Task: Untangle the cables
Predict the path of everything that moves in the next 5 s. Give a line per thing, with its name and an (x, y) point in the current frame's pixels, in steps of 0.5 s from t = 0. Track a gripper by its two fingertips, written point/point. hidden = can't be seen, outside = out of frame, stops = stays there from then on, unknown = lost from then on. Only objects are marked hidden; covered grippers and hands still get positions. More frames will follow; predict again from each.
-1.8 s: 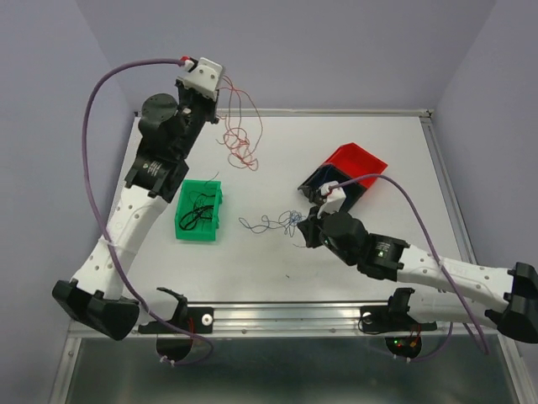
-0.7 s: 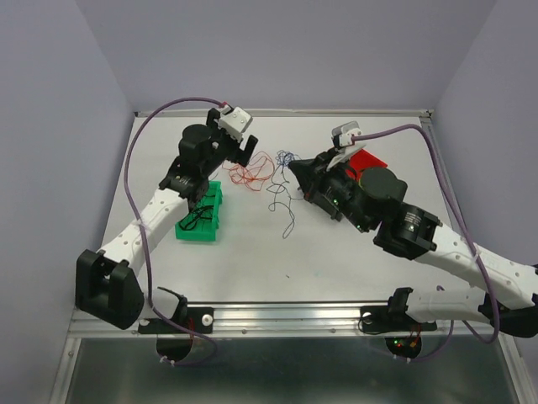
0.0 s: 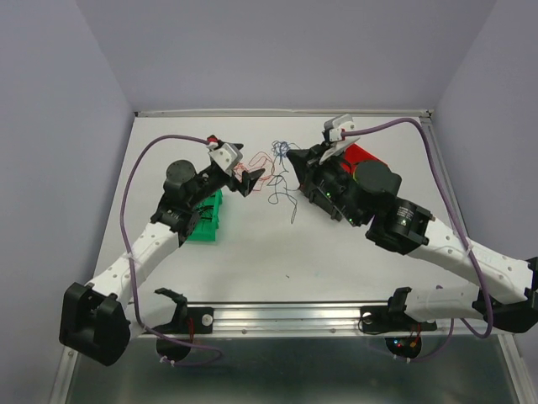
blue cable: (282, 151) (284, 146) (285, 153) (300, 154) (369, 136) (316, 156) (316, 155) (324, 163) (339, 177) (343, 190) (341, 193)
dark blue cable: (282, 189) (275, 181) (276, 181) (271, 174) (240, 141) (239, 144) stops
robot's left gripper: (242, 145)/(264, 168) (251, 149)/(269, 176) (274, 161)/(279, 169) (268, 156)/(268, 156) (237, 146)/(237, 146) (237, 139)/(237, 139) stops
robot's right gripper: (288, 149)/(288, 149) (290, 147)/(290, 147) (279, 150)/(279, 150) (312, 150)/(312, 150) (389, 149)/(389, 149) (334, 158)/(334, 158) (339, 148)/(339, 148) (335, 156)/(335, 156) (349, 170)/(349, 170) (355, 177)/(355, 177) (352, 187)/(352, 187)

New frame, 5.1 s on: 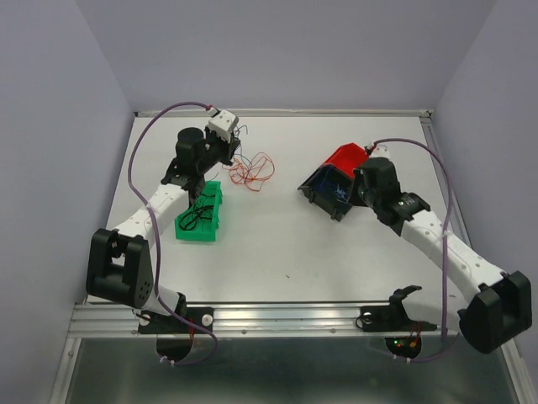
blue cable: (340, 193) (334, 189) (331, 188) (330, 188) (330, 188) hidden hidden (329, 185) hidden hidden hidden
dark blue cable: (241, 148) (242, 148) (243, 149) (243, 149) (245, 150) (262, 159) (290, 167) (323, 161) hidden hidden hidden
robot's left gripper: (239, 140)/(239, 140) (240, 141)/(240, 141) (241, 141)/(241, 141) (241, 141)/(241, 141) (243, 142)/(243, 142) (258, 155)/(258, 155) (314, 152)/(314, 152) (336, 144)/(336, 144) (339, 172)/(339, 172) (338, 201)/(338, 201) (336, 197)/(335, 203)
robot's right gripper: (349, 190)/(349, 190) (336, 177)/(336, 177) (332, 189)/(332, 189) (333, 178)/(341, 179) (332, 170)/(350, 172) (288, 189)/(305, 175) (308, 177)/(329, 161) (374, 176)/(397, 172) (391, 178)/(411, 179) (388, 177)/(408, 180) (392, 174)/(411, 183)

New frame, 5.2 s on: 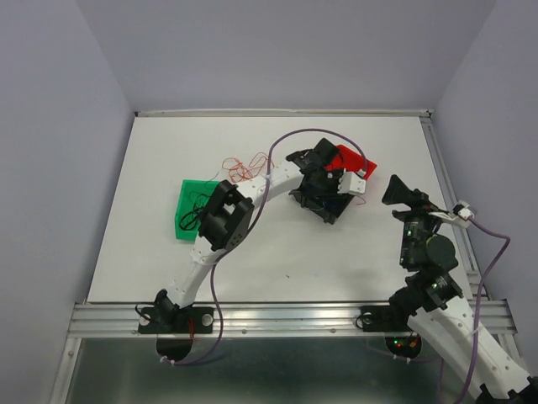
robot's left gripper: (336, 191)/(335, 200) (334, 171)/(333, 186) (294, 159)/(296, 175) (265, 161)/(273, 177) (257, 162)/(267, 176) (257, 162)/(267, 176) (257, 161)/(266, 175) (256, 160)/(266, 174) (249, 159)/(266, 178) (258, 174)/(267, 186) (261, 183)/(261, 183)
robot's right gripper: (393, 174)/(413, 187) (372, 159)/(395, 175) (356, 163)/(376, 178) (355, 173)/(355, 173) (342, 180)/(342, 180) (328, 186)/(328, 186) (318, 189)/(318, 189) (318, 175)/(324, 175) (317, 177)/(336, 177) (322, 173)/(342, 173) (322, 174)/(342, 174)

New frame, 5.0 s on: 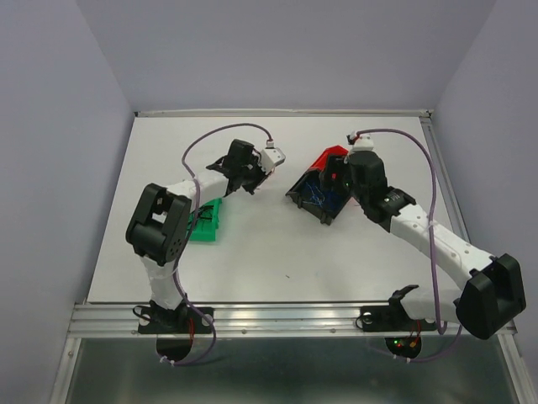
long red cable: (250, 171) (255, 170) (235, 157) (239, 132) (231, 119) (214, 119) (222, 122) (229, 125) (238, 114) (232, 109) (246, 110)
short red cable: hidden (253, 178) (235, 173) (243, 165) (251, 186) (235, 203) (234, 211) (234, 220) (236, 204) (253, 200) (256, 198)
robot's left gripper: (261, 183)/(261, 183) (249, 137)/(249, 137) (240, 98)/(240, 98) (236, 70)/(236, 70) (210, 8)/(210, 8) outside outside outside (206, 29)/(206, 29) (230, 111)/(230, 111) (253, 138)/(253, 138)
robot's right gripper: (321, 174)/(342, 174) (281, 180)/(296, 166) (250, 175)/(251, 173) (236, 173)/(246, 156) (237, 179)/(245, 169) (241, 181)/(249, 171) (234, 182)/(243, 163) (228, 175)/(233, 164) (232, 153)/(232, 153) (236, 69)/(236, 69) (245, 51)/(245, 51)

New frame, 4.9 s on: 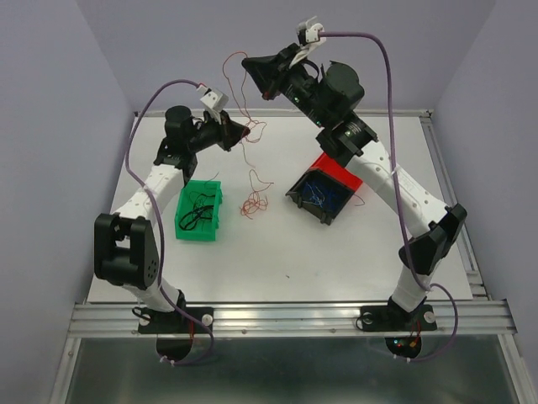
long red cable: (245, 109) (252, 112) (289, 99) (322, 112) (339, 131) (344, 146) (348, 159) (349, 164) (345, 167) stops
robot's left gripper: (249, 129)/(249, 129) (259, 148)/(259, 149) (275, 125)/(275, 125) (324, 126)/(324, 126) (342, 150)/(342, 150) (336, 154)/(336, 155) (340, 161)/(342, 163) (334, 153)/(339, 160) (267, 99)/(277, 109) (241, 148)/(252, 162) (250, 173)/(260, 186)
robot's right gripper: (243, 59)/(243, 59) (260, 40)/(260, 40) (318, 50)/(318, 50) (352, 82)/(352, 82) (365, 117)/(365, 117) (370, 130)/(370, 130) (383, 149)/(383, 149) (378, 147)/(378, 147) (353, 169)/(353, 169) (345, 169)/(345, 169) (342, 158)/(349, 159)

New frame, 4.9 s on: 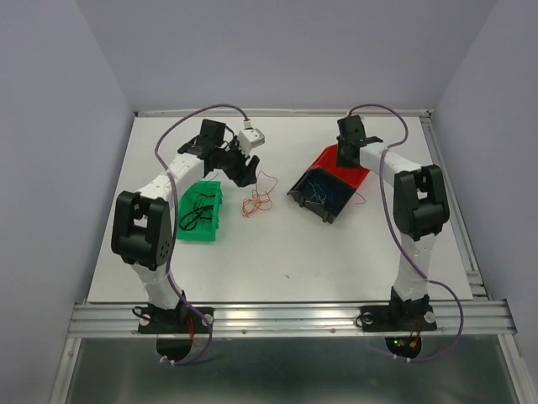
short red cable: (259, 197) (259, 198) (260, 199) (259, 198) (259, 198) (259, 200) (262, 196) (268, 166) (265, 160) (250, 127) (256, 123)
robot's left gripper: (247, 169)/(257, 182) (254, 164)/(264, 178) (267, 166)/(271, 177) (271, 168)/(271, 168) (262, 134)/(268, 154) (269, 166)/(267, 185) (272, 179)/(272, 179) (267, 134)/(267, 134) (265, 109)/(265, 109) (232, 52)/(232, 52) (239, 59)/(239, 59)
robot's right gripper: (342, 165)/(348, 165) (339, 148)/(352, 150) (336, 151)/(350, 153) (313, 157)/(330, 154) (284, 171)/(301, 161) (318, 174)/(340, 166) (320, 178)/(343, 170) (287, 185)/(304, 175) (249, 175)/(261, 162) (248, 206)/(260, 189) (252, 187)/(266, 165)

